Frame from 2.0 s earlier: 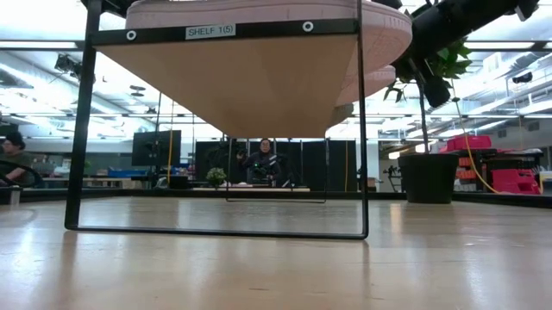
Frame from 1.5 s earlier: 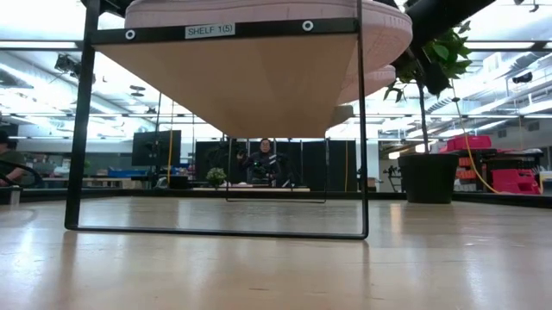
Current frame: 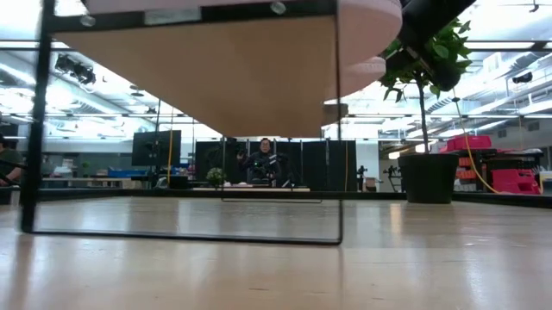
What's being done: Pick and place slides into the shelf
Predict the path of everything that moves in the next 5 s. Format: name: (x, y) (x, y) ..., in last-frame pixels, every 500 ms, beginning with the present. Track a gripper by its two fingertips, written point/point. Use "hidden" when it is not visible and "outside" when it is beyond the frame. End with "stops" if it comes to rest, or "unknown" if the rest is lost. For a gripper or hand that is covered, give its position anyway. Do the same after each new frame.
wooden shelf with black frame: (202, 88) (198, 87) (193, 86) (185, 84) (184, 84) (184, 83) (183, 82) (186, 77) stops
pink shoe: (251, 25) (249, 24) (246, 23) (240, 21) (240, 20) (240, 19) (240, 18) (250, 14) stops
pink shoe: (276, 69) (276, 67) (274, 66) (270, 65) (270, 64) (270, 63) (269, 61) (285, 59) (285, 57) stops
robot's right gripper: (356, 77)/(358, 79) (357, 43)/(359, 46) (369, 54)/(371, 56) (365, 46)/(366, 47) (325, 31)/(326, 32) (299, 61)/(300, 62) (300, 57)/(300, 58) (311, 73)/(312, 74) (313, 82)/(314, 83) (309, 79)/(319, 86) (315, 52)/(327, 63)

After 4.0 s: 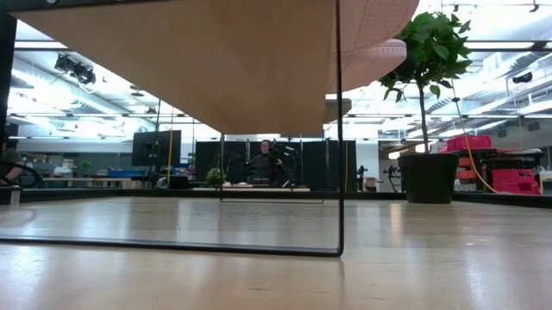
wooden shelf with black frame: (185, 77) (184, 76) (184, 75) (184, 75) (184, 75) (193, 76) (197, 76) (208, 77) stops
pink shoe: (251, 12) (251, 11) (251, 10) (251, 10) (251, 10) (261, 8) (265, 8) (278, 6) stops
pink shoe: (285, 57) (286, 55) (287, 54) (287, 54) (287, 54) (298, 51) (302, 50) (316, 47) stops
gray shoe: (274, 106) (275, 105) (276, 105) (276, 105) (276, 105) (285, 104) (288, 103) (300, 103) stops
gray shoe: hidden hidden (214, 85) (214, 85) (214, 86) (223, 86) (228, 86) (241, 87) (241, 87) (246, 86) (248, 85)
robot's right gripper: (313, 82)/(314, 83) (309, 79)/(319, 86) (315, 52)/(327, 63) (274, 14)/(276, 17) (255, 49)/(255, 50) (270, 75)/(270, 75) (278, 99)/(278, 99) (291, 65)/(291, 65) (326, 75)/(326, 75) (331, 95)/(331, 95) (326, 69)/(326, 69)

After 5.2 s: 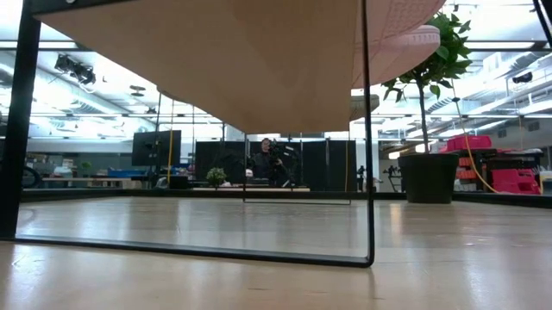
robot's left gripper: (201, 38)/(187, 28) (200, 39)/(186, 28) (200, 39)/(185, 29) (200, 39)/(185, 29) (201, 38)/(187, 27) (201, 38)/(187, 27) (201, 38)/(187, 28) (201, 38)/(187, 28) (201, 38)/(187, 28) (197, 41)/(184, 32) (188, 26)/(184, 23)
robot's right gripper: (332, 58)/(332, 58) (363, 51)/(363, 51) (403, 69)/(403, 70) (387, 89)/(388, 90) (358, 80)/(364, 93) (339, 81)/(350, 103) (344, 90)/(345, 91) (357, 91)/(357, 92) (360, 76)/(365, 84) (381, 44)/(386, 55) (393, 41)/(393, 42)

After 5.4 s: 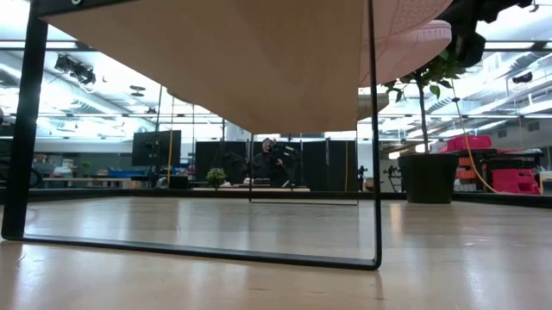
robot's left gripper: (204, 49)/(204, 49) (164, 36)/(164, 36) (149, 37)/(149, 37) (135, 21)/(134, 21) (137, 33)/(137, 33) (139, 62)/(139, 62) stops
robot's right gripper: (407, 30)/(406, 30) (402, 36)/(403, 36) (398, 35)/(398, 35) (395, 39)/(395, 39) (396, 38)/(396, 38) (400, 31)/(400, 31) (399, 33)/(399, 33) (424, 42)/(424, 42) (426, 59)/(426, 59) (434, 53)/(434, 53) (439, 58)/(439, 58)

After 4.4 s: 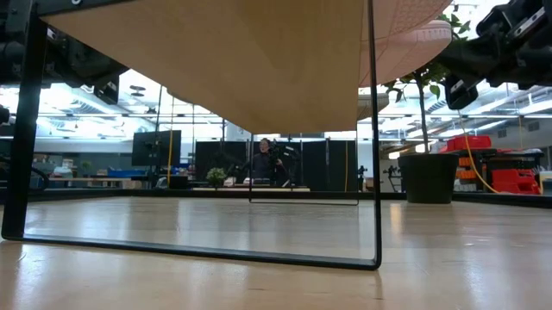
robot's right gripper: (432, 50)/(432, 50) (439, 58)/(439, 58) (440, 60)/(440, 60) (444, 66)/(444, 66) stops

